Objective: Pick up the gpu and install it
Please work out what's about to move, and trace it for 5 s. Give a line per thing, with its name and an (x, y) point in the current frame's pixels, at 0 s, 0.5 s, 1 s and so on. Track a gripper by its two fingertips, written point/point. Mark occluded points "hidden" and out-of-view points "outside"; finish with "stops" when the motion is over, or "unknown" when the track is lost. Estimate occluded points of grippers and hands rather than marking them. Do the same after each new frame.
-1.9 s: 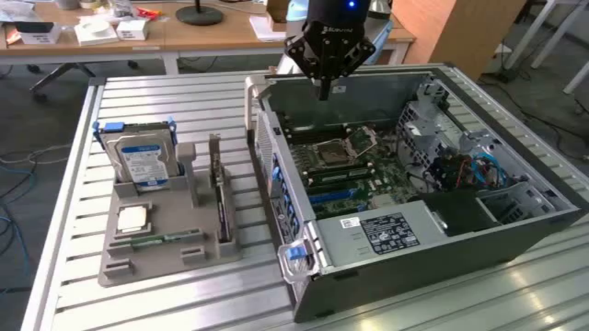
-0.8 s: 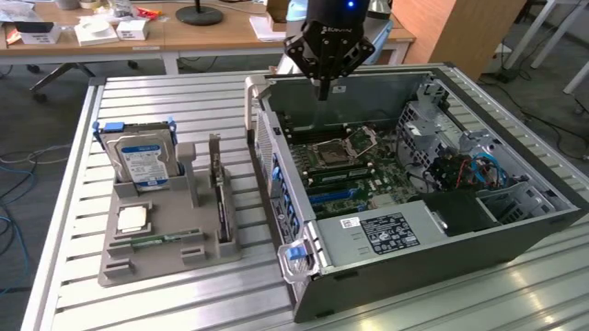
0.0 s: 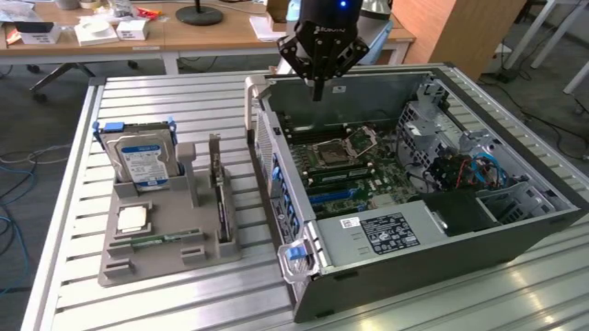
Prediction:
black two-finger gripper: (315, 99)/(319, 99) (306, 100)/(311, 100) (297, 101)/(303, 101) (288, 102)/(293, 102) (278, 102)/(282, 102) (267, 104)/(272, 104) (256, 105)/(261, 105) (246, 105)/(251, 105) (236, 106)/(241, 106) (225, 108)/(231, 108) (219, 109)/(224, 109)

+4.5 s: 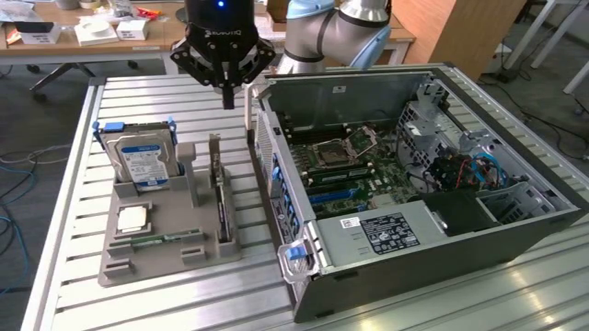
black two-finger gripper: (225, 108)/(231, 108) (219, 109)/(224, 109) (212, 110)/(218, 110) (208, 111)/(213, 111) (206, 111)/(212, 111) (206, 112)/(212, 112) (206, 113)/(212, 113) (207, 116)/(212, 116) (207, 120)/(213, 120) (208, 124)/(213, 124) (208, 128)/(214, 128)

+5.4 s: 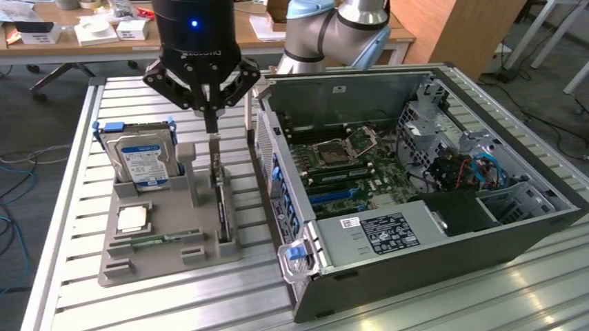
black two-finger gripper: (209, 131)/(215, 131) (210, 136)/(216, 136) (210, 140)/(216, 140) (210, 143)/(216, 143) (209, 144)/(216, 144) (206, 145)/(213, 145) (203, 145)/(210, 145) stops

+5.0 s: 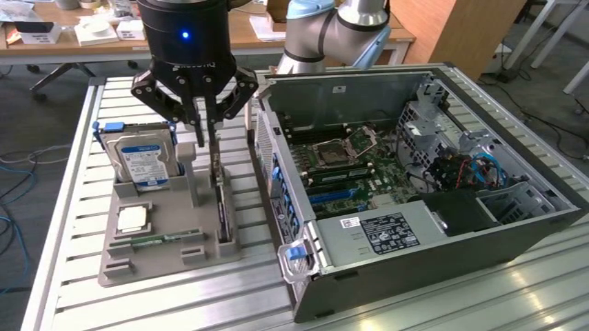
black two-finger gripper: (201, 145)/(213, 144) (194, 146)/(219, 144) (190, 147)/(224, 145) (191, 151)/(224, 148) (192, 154)/(225, 152) (193, 159)/(225, 156) (194, 164)/(225, 161) (194, 169)/(226, 166) (195, 173)/(226, 170) stops

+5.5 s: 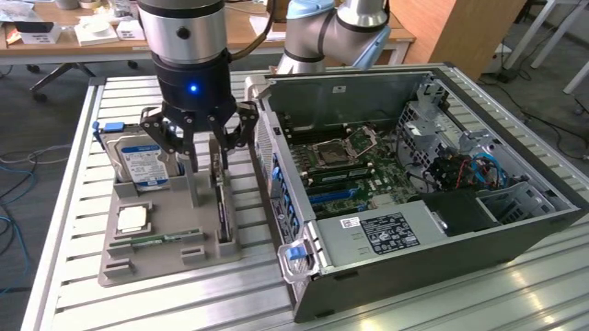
black two-finger gripper: (195, 171)/(225, 168) (195, 168)/(225, 165) (195, 168)/(225, 165) (196, 172)/(225, 169) (196, 175)/(226, 172) (197, 177)/(226, 174) (198, 178)/(227, 175) (199, 180)/(228, 176) stops

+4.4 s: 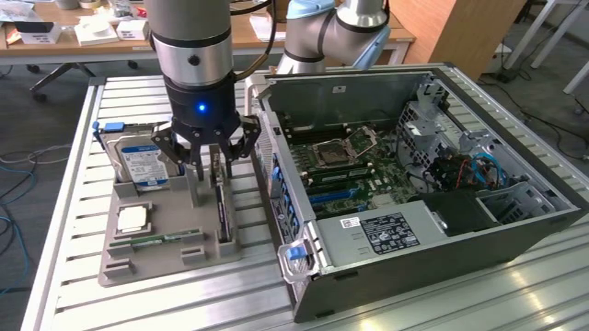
black two-finger gripper: (201, 180)/(229, 177) (201, 182)/(229, 179) (202, 182)/(229, 179) (202, 183)/(230, 180) (202, 183)/(231, 180) (203, 183)/(232, 180) (204, 186)/(232, 182) (204, 188)/(232, 185) (205, 189)/(232, 186) stops

